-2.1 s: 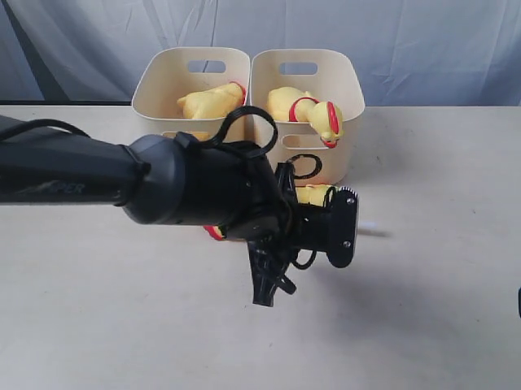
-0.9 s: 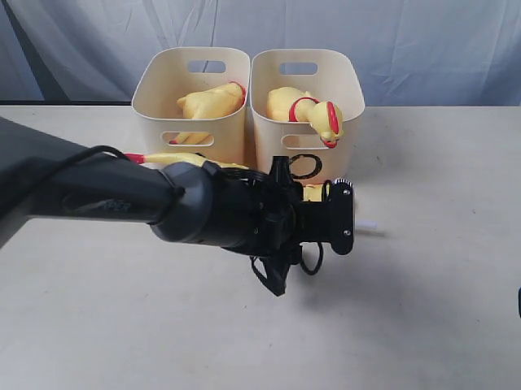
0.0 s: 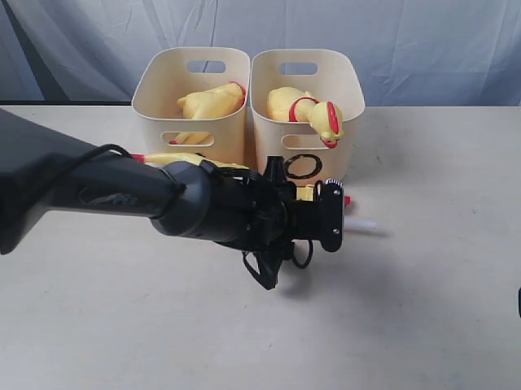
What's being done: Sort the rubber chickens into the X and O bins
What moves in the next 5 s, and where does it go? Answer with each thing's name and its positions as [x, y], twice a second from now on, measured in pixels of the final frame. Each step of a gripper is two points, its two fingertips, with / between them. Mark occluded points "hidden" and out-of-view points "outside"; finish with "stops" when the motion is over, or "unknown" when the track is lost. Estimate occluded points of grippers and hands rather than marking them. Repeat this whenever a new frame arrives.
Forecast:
broken rubber chicken head and neck with white tube: [278, 225] [278, 225] [279, 225] [280, 225] [250, 215] [171, 189] [152, 143] [171, 82] [185, 49] [188, 58] [182, 77]
robot's left gripper: [286, 207]/[284, 246] [288, 211]/[285, 243] [288, 221]/[287, 236] [281, 219]/[280, 233] [272, 227]/[272, 241] [201, 191]/[205, 206] [156, 121]/[164, 134] [204, 28]/[215, 38] [194, 2]/[205, 9] [199, 29]/[210, 35] [188, 60]/[198, 66]

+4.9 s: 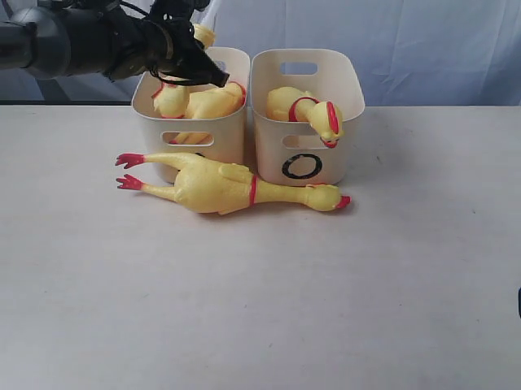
broken rubber chicken head and neck with white tube: [183, 74] [178, 87] [180, 102] stops
robot's left gripper: [192, 53]/[202, 59] [178, 71]/[195, 81] [166, 81]/[199, 98] [146, 41]/[181, 59] [107, 50]/[121, 59] [24, 112]/[35, 117] outside outside outside outside outside
robot's right gripper: [519, 300]/[519, 300] [519, 300]/[519, 300] [519, 300]/[519, 300] [519, 300]/[519, 300] [519, 300]/[519, 300] [519, 301]/[519, 301] [464, 218]/[464, 218] [381, 173]/[381, 173] [316, 188]/[316, 188] [265, 222]/[265, 221] [214, 199]/[214, 199]

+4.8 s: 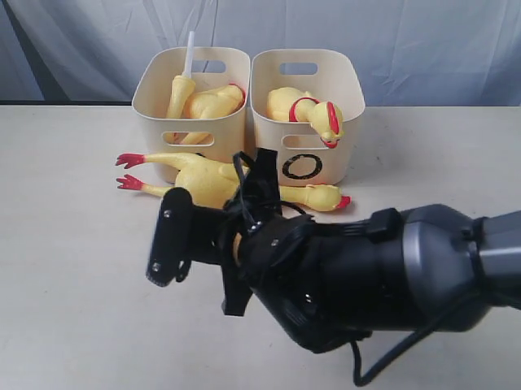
robot's right gripper: [231, 215]/[231, 215] [231, 190]/[231, 190] [240, 209]/[243, 192] [206, 201]/[214, 169] [203, 202]/[219, 159] [189, 232]/[211, 166] [187, 232]/[205, 163] [190, 224]/[206, 158] [193, 218]/[209, 154] [197, 215]/[214, 152] [192, 217]/[208, 153]

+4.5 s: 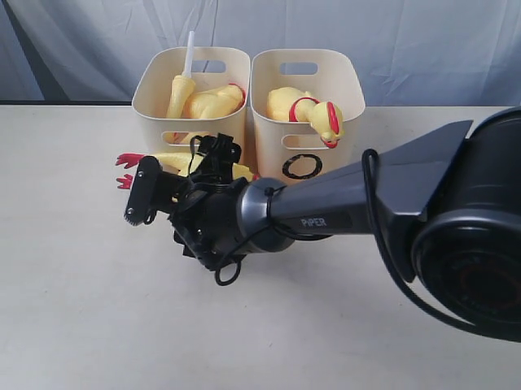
whole yellow rubber chicken: [228, 187] [228, 187] [228, 187] [228, 187] [228, 187] [228, 187] [228, 186] [228, 186] [224, 190] [210, 196] [206, 173]
robot's right gripper: [197, 215]/[214, 152] [192, 217]/[208, 153] [192, 215]/[207, 151] [196, 211]/[211, 148] [195, 212]/[211, 149] [197, 212]/[214, 149] [198, 205]/[210, 164] [197, 208]/[209, 168] [192, 211]/[203, 176] [173, 216]/[187, 182] [156, 195]/[178, 164]

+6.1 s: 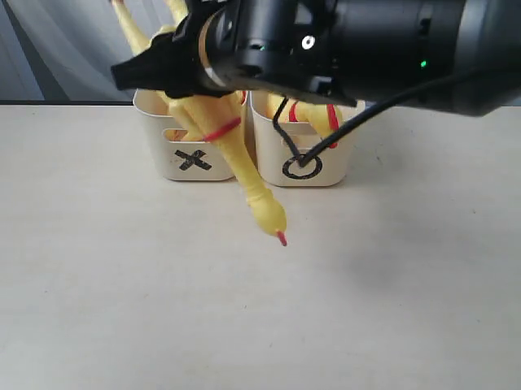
whole yellow rubber chicken: [205, 104] [230, 53] [262, 10] [322, 0] [347, 5] [350, 27] [338, 38] [326, 49] [321, 55] [319, 58] [317, 60]
robot's right gripper: [165, 62]/[207, 52] outside outside outside outside outside [321, 13]/[344, 18] [317, 26]/[340, 29] [319, 29]/[342, 32] [315, 34]/[335, 36] [313, 35]/[333, 37]

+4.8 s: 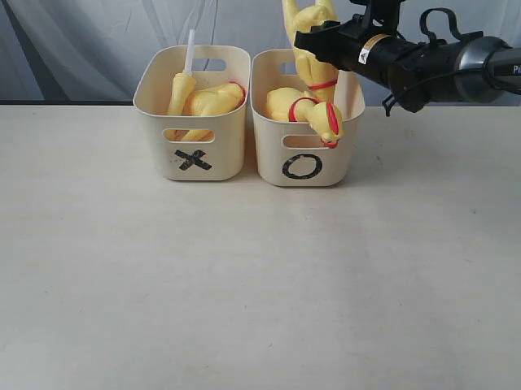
whole yellow rubber chicken: [317, 60] [312, 61] [300, 64] stops
robot's right gripper: [313, 35]/[333, 37] [313, 35]/[333, 37] [310, 46]/[339, 49] [310, 48]/[339, 50] [334, 27]/[336, 27] [388, 12]/[388, 12] [487, 56]/[488, 56] outside outside outside outside

